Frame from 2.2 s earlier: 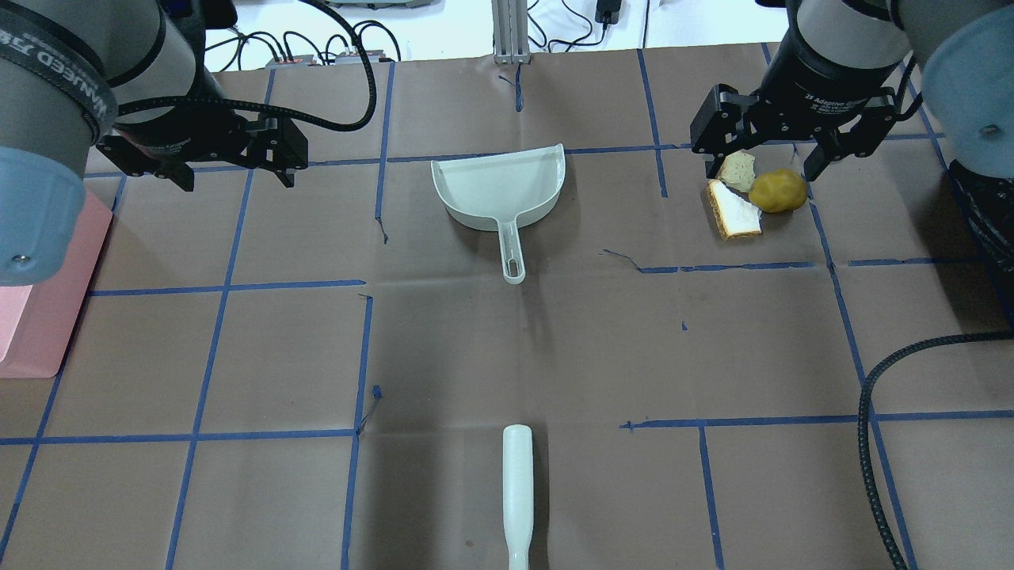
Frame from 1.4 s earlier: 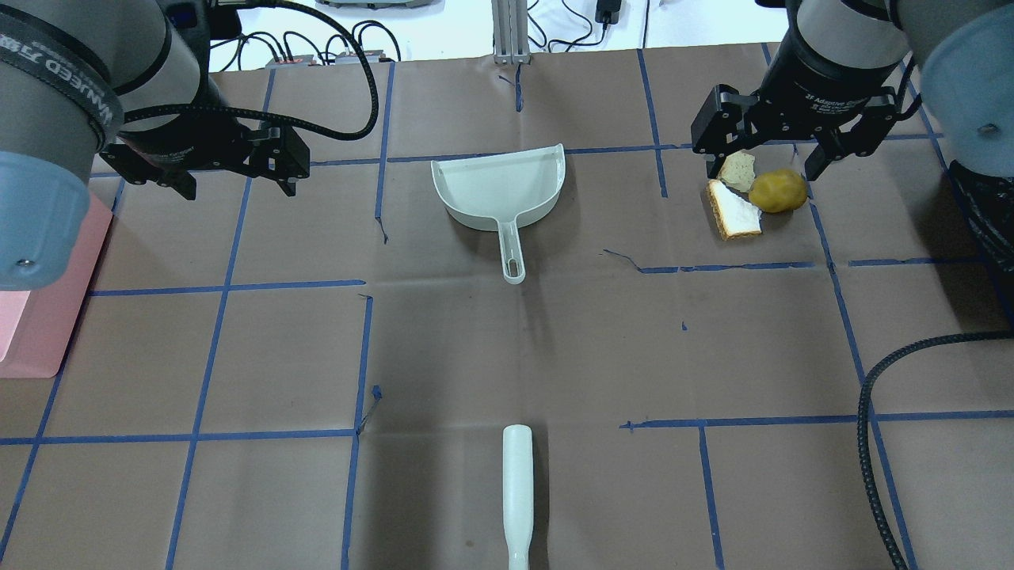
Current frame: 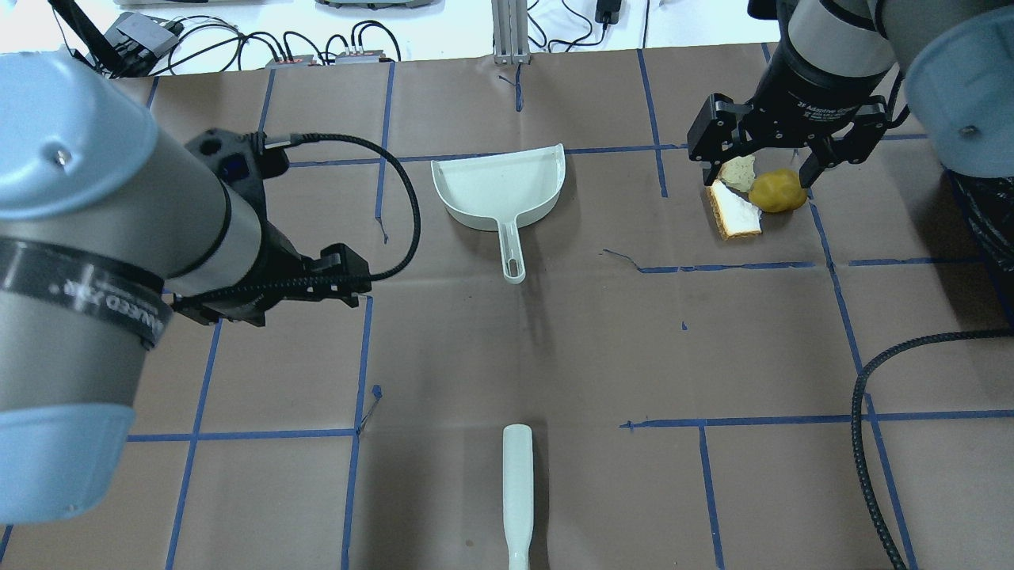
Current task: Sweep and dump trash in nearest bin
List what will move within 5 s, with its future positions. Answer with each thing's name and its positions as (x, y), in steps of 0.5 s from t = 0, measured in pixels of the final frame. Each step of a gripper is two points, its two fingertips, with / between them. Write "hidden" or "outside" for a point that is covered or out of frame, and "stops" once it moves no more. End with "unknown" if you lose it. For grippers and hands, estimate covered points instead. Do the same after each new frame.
pale green hand brush: (518, 523) (518, 523) (518, 523) (518, 523) (518, 523) (518, 523) (518, 523) (520, 523) (522, 524) (531, 516) (529, 489)
robot's left gripper: (270, 319)/(355, 302) (342, 384)/(425, 370) (397, 451)/(479, 438) (434, 486)/(514, 477) (470, 525)/(545, 518) (478, 568)/(549, 560) outside outside outside outside outside

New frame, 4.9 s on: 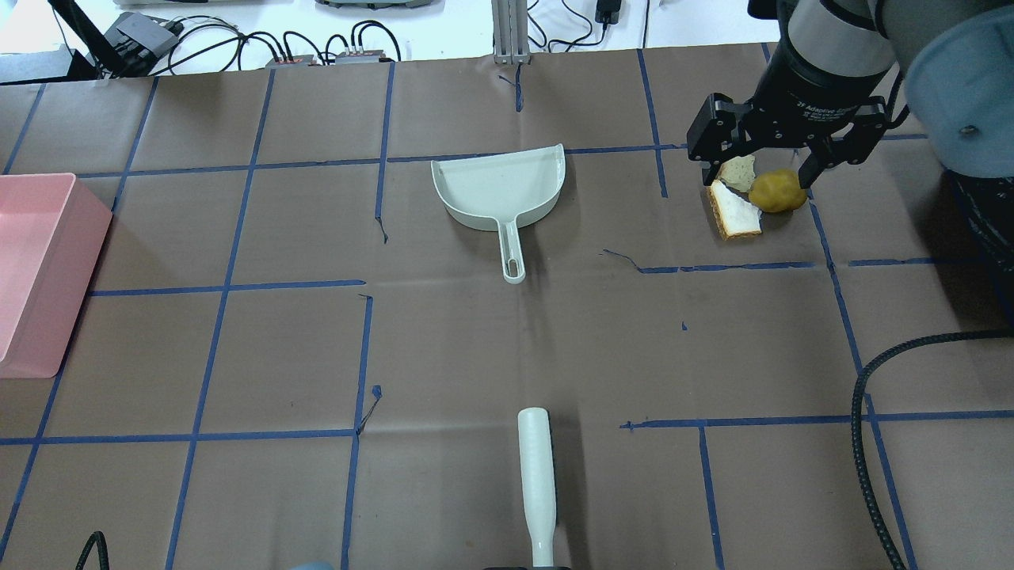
pale green hand brush: (540, 507) (499, 440) (440, 367) (373, 311) (292, 287) (285, 280) (289, 278) (294, 276) (292, 276) stops
robot's left gripper: outside (497, 546)/(522, 545) (426, 458)/(452, 457) (354, 387)/(381, 385) (276, 353)/(303, 350) (270, 345)/(297, 342) (286, 341)/(312, 340) (277, 340)/(303, 338) (271, 341)/(297, 338) stops
robot's right gripper: (708, 179)/(796, 182) (707, 180)/(794, 183) (705, 180)/(793, 183) (690, 182)/(774, 179) (638, 183)/(716, 174) (565, 181)/(637, 169) (499, 206)/(564, 197) (491, 229)/(551, 225) (485, 244)/(542, 242) (481, 246)/(536, 246) (488, 243)/(524, 243)

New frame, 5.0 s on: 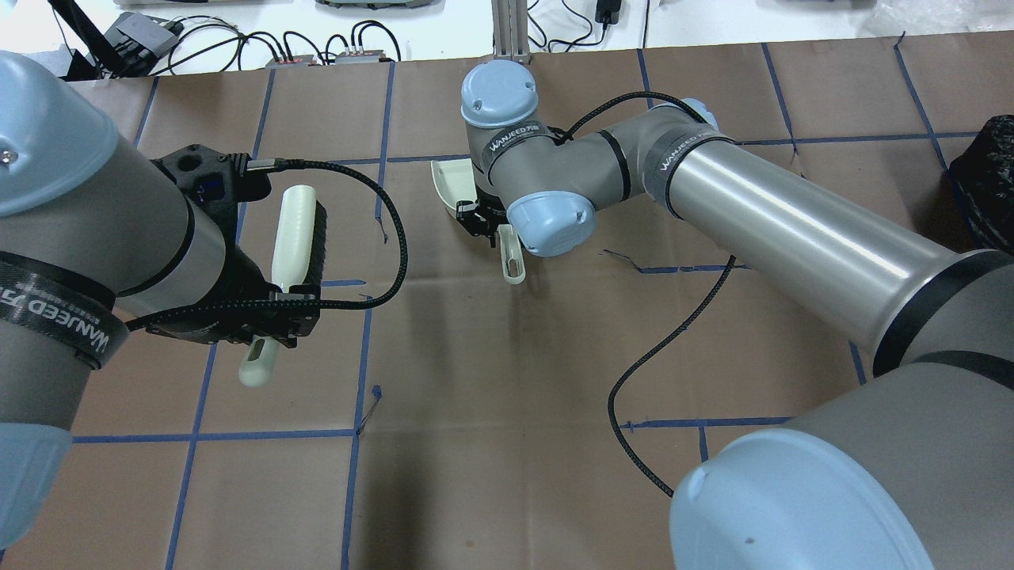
pale green hand brush: (285, 277) (287, 279) (289, 281) (290, 283) (291, 283) (334, 265) (401, 233) (530, 188) (610, 166) hidden hidden
pale green dustpan: (501, 195) (513, 181) (525, 168) (582, 147) (703, 127) (823, 129) (907, 145) (909, 169) (894, 182) (885, 185) (874, 189)
robot's left gripper: (266, 341)/(292, 339) (264, 345)/(291, 342) (269, 346)/(295, 344) (271, 346)/(298, 343) (274, 345)/(300, 341) (308, 340)/(333, 335) (384, 295)/(407, 292) (506, 238)/(527, 238) (612, 205)/(631, 205) (670, 203)/(687, 204) (683, 224)/(700, 225)
robot's right gripper: (488, 243)/(524, 243) (496, 233)/(516, 233) (518, 218)/(540, 217) (618, 190)/(641, 183) (766, 156)/(784, 141) (936, 138)/(942, 118) outside outside/(1012, 125) (995, 159)/(988, 141) (976, 163)/(970, 145) (952, 174)/(946, 157)

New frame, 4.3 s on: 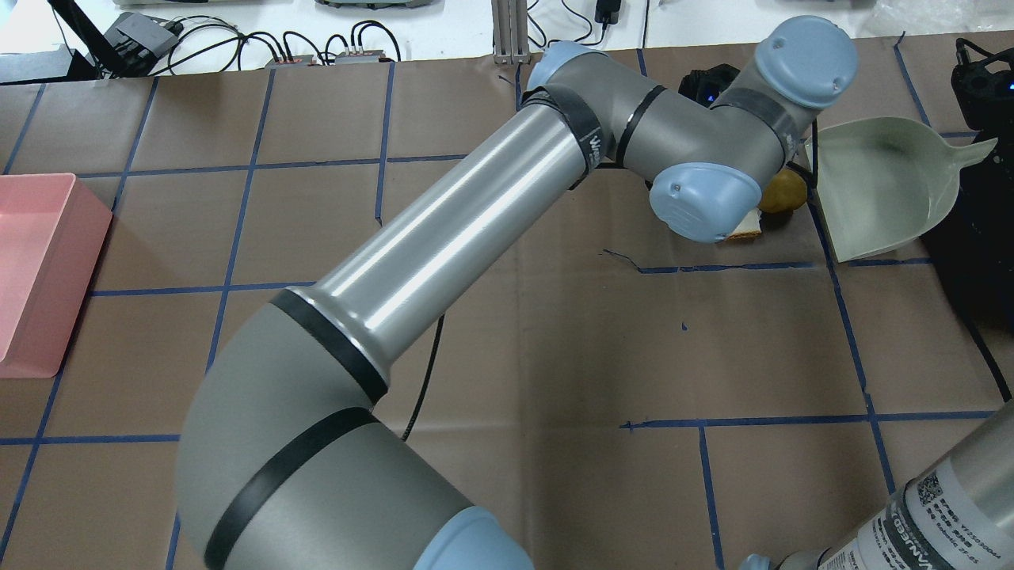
pale green hand brush: hidden hidden hidden (753, 203) (789, 210) (823, 213) (827, 211) (772, 209) (745, 199) (753, 207) (790, 218)
pale green dustpan: (889, 184) (878, 187) (867, 191) (858, 193) stops
white bread slice: (734, 212) hidden hidden hidden hidden hidden hidden hidden (802, 222) (802, 222) hidden
yellow potato: (778, 192) hidden hidden hidden hidden hidden hidden (847, 204) (843, 203) (844, 202) (851, 200)
robot's left gripper: (661, 201)/(679, 202) (676, 213)/(692, 214) (699, 239)/(715, 241) (730, 262)/(747, 263) (784, 265)/(803, 265) (832, 273)/(853, 271) (828, 268)/(849, 266) (767, 265)/(786, 265) (738, 251)/(755, 251) (748, 267)/(765, 266) (789, 282)/(807, 280)
robot's right gripper: (985, 162)/(978, 144) (960, 170)/(953, 153) (949, 174)/(943, 157) (946, 172)/(940, 155) stops

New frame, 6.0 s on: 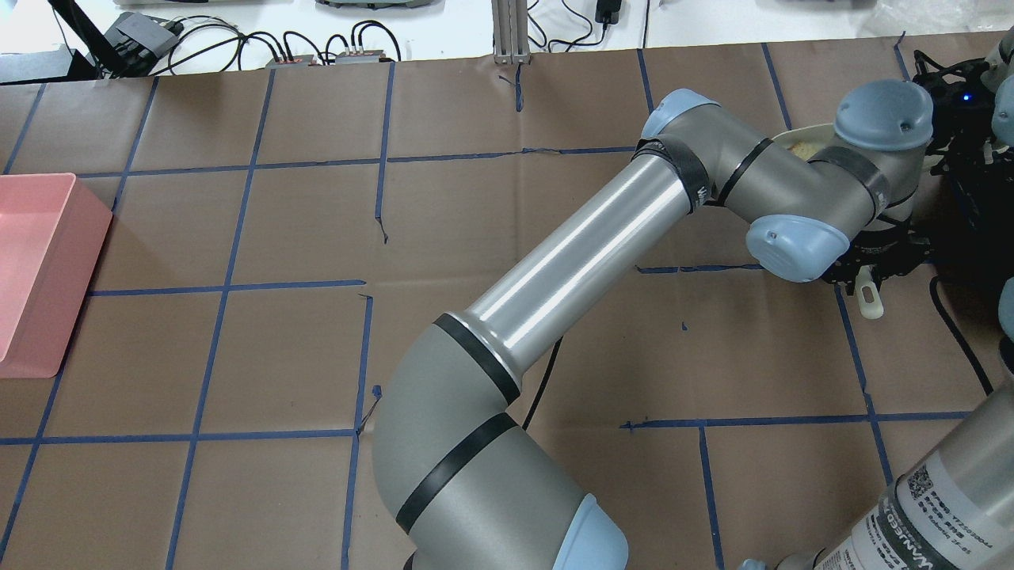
pale green hand brush: (849, 226) (830, 219) (791, 193) (718, 190) (631, 273) (557, 380) (527, 410) (512, 407) (517, 416) (524, 424) (520, 429)
pale green dustpan: (851, 188) (851, 183) (842, 181) (838, 179) (833, 172) (841, 163) (904, 159) (988, 159) hidden hidden hidden
white bread slice: hidden hidden hidden (813, 217) (806, 210) (814, 201) (883, 200) (975, 202) hidden hidden hidden
small bread chunk: (808, 157) hidden hidden (792, 150) (783, 142) (792, 130) (859, 124) (949, 121) hidden hidden hidden
robot's left gripper: (848, 289)/(869, 287) (822, 291)/(843, 289) (775, 269)/(796, 268) (704, 265)/(724, 264) (620, 337)/(641, 336) (546, 439)/(567, 438) (506, 506)/(526, 505) (498, 481)/(517, 480) (513, 479)/(533, 478) (521, 492)/(540, 491) (515, 496)/(534, 495)
robot's right gripper: (934, 170)/(928, 153) (924, 168)/(918, 151) (922, 165)/(916, 147) (923, 166)/(917, 149) (920, 165)/(913, 147) (928, 163)/(922, 144) (997, 149)/(990, 128) outside outside outside outside

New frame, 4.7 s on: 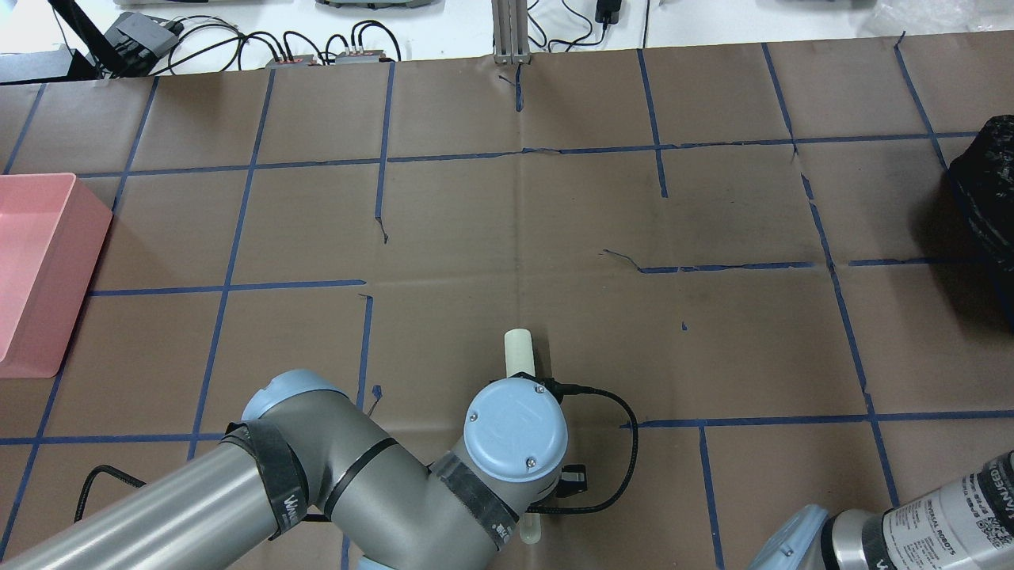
robot's left gripper: (518, 494)/(538, 493) (513, 498)/(532, 498) (511, 498)/(531, 498) (487, 484)/(533, 483) (483, 459)/(551, 458) (446, 363)/(520, 370) (319, 287)/(404, 280) (196, 232)/(289, 231) (172, 224)/(262, 226) (177, 197)/(264, 200) (186, 174)/(270, 177)

